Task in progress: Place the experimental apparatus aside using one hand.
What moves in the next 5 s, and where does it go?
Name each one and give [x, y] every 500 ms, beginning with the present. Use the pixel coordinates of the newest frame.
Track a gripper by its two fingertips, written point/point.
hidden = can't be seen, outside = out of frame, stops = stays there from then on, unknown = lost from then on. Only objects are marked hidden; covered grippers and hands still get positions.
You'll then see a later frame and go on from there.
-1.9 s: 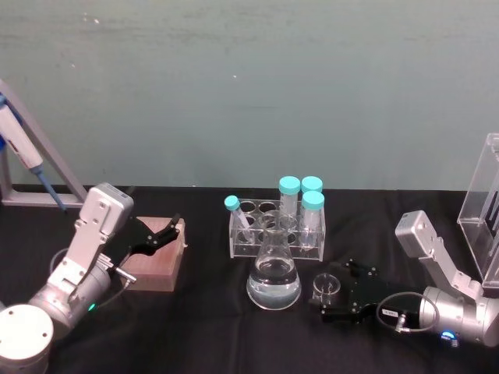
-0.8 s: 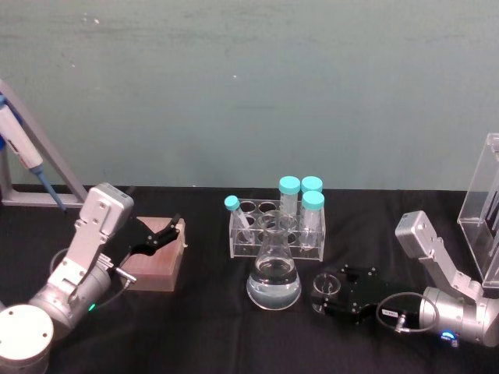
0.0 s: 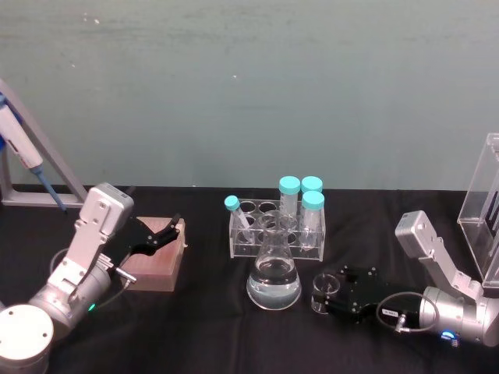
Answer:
small glass beaker: [325, 293] [336, 280] [358, 249] [380, 229] [394, 216] [408, 211] [421, 213] [432, 216] [437, 216] stops
robot's right gripper: [318, 295]/[328, 277] [328, 282]/[340, 265] [350, 249]/[365, 235] [373, 225]/[390, 214] [386, 212]/[406, 204] [401, 205]/[422, 199] [412, 208]/[435, 203] [426, 211]/[449, 207] stops

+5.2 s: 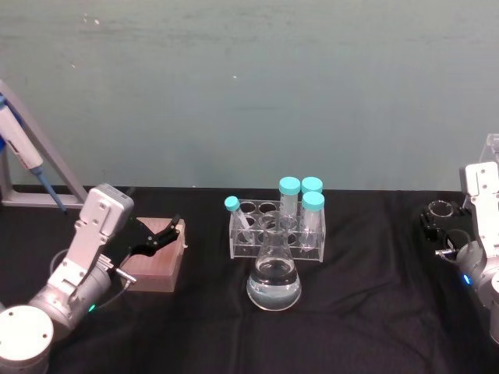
robot's right gripper: [430, 212]/[453, 208] [426, 213]/[456, 208] [420, 215]/[464, 207] [419, 213]/[464, 205] [404, 201]/[449, 187] [389, 206]/[433, 188] [371, 226]/[411, 203] [350, 238]/[386, 212] [332, 245]/[365, 216] [319, 254]/[350, 224] [307, 255]/[336, 222]

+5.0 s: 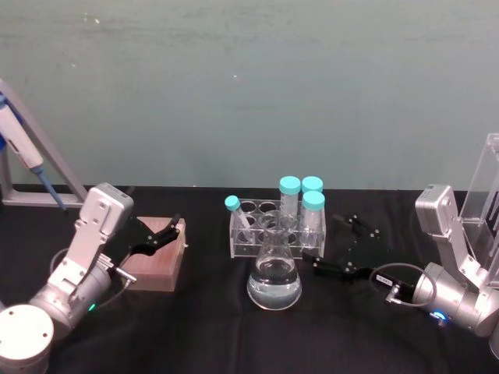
robot's right gripper: [307, 255]/[336, 222] [295, 256]/[321, 221] [286, 258]/[310, 222] [277, 254]/[301, 218] [273, 251]/[297, 216] [267, 251]/[290, 217] [263, 254]/[286, 219] [262, 254]/[285, 220] [262, 253]/[285, 219] [264, 249]/[282, 223] [268, 243]/[279, 228]

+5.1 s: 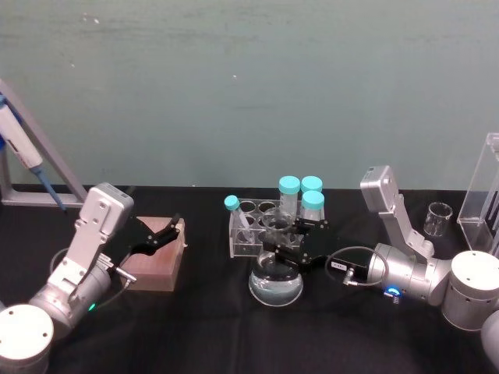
conical flask with clear liquid: [276, 263] [276, 263] [278, 262] [288, 260] [311, 258] [340, 252] [369, 244] [399, 236] [419, 236] [434, 234] [437, 236]
robot's right gripper: [268, 243]/[279, 228] [268, 244]/[278, 228] [269, 242]/[279, 226] [279, 240]/[290, 223] [302, 238]/[313, 222] [333, 226]/[347, 211] [360, 219]/[375, 207] [391, 213]/[409, 202] [413, 213]/[432, 204] [428, 211]/[447, 203] [432, 210]/[452, 203]

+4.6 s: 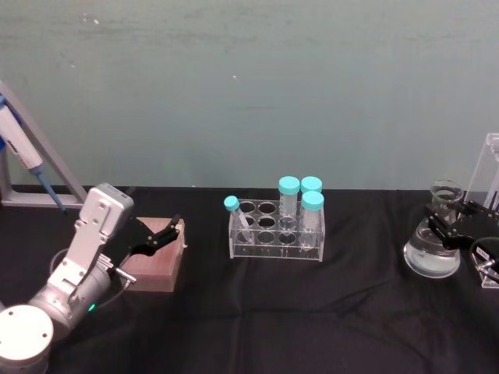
conical flask with clear liquid: [437, 234] [437, 236] [437, 240] stops
robot's right gripper: [431, 210]/[450, 202] [432, 212]/[452, 204] [432, 215]/[451, 208] [431, 216]/[450, 209] [431, 217]/[450, 210] [428, 219]/[452, 209] [420, 223]/[462, 206] [420, 223]/[462, 206] [425, 223]/[468, 206] [429, 224]/[474, 208] [427, 229]/[471, 213]

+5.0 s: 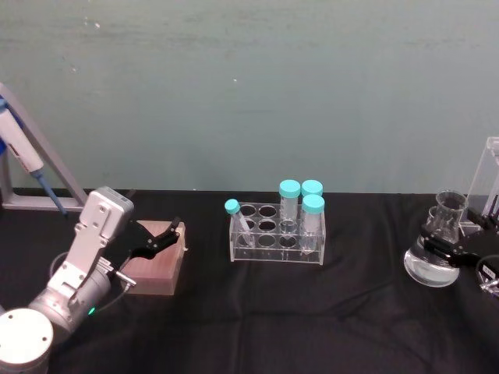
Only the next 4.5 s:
robot's right gripper: [427, 229]/[471, 213] [424, 237]/[469, 221] [414, 243]/[457, 223] [410, 248]/[452, 226] [410, 248]/[452, 226] [416, 251]/[459, 229] [430, 259]/[474, 238] [434, 261]/[478, 241] stops

